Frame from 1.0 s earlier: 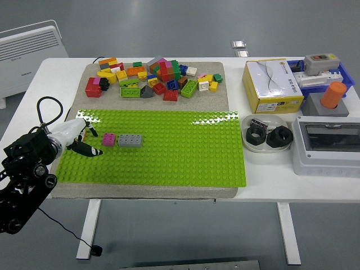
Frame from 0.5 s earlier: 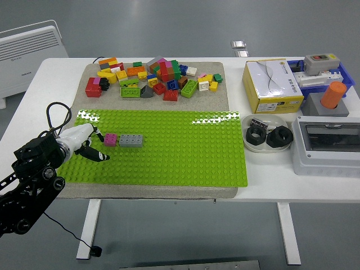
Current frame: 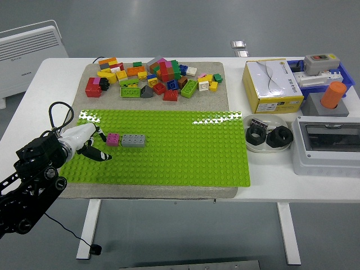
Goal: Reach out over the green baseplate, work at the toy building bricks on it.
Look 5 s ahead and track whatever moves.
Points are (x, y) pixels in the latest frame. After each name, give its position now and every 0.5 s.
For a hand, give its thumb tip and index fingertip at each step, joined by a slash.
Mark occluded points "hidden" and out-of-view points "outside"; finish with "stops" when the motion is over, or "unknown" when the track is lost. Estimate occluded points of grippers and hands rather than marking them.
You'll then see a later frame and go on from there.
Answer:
white and black robot hand: (111, 157)/(106, 141) (111, 147)/(106, 130) (118, 154)/(114, 137) (118, 154)/(113, 140) (116, 151)/(112, 136) (114, 154)/(110, 138) (116, 154)/(112, 140) (113, 153)/(110, 138) (110, 145)/(107, 129) (101, 144)/(100, 131) (98, 140)/(99, 129)

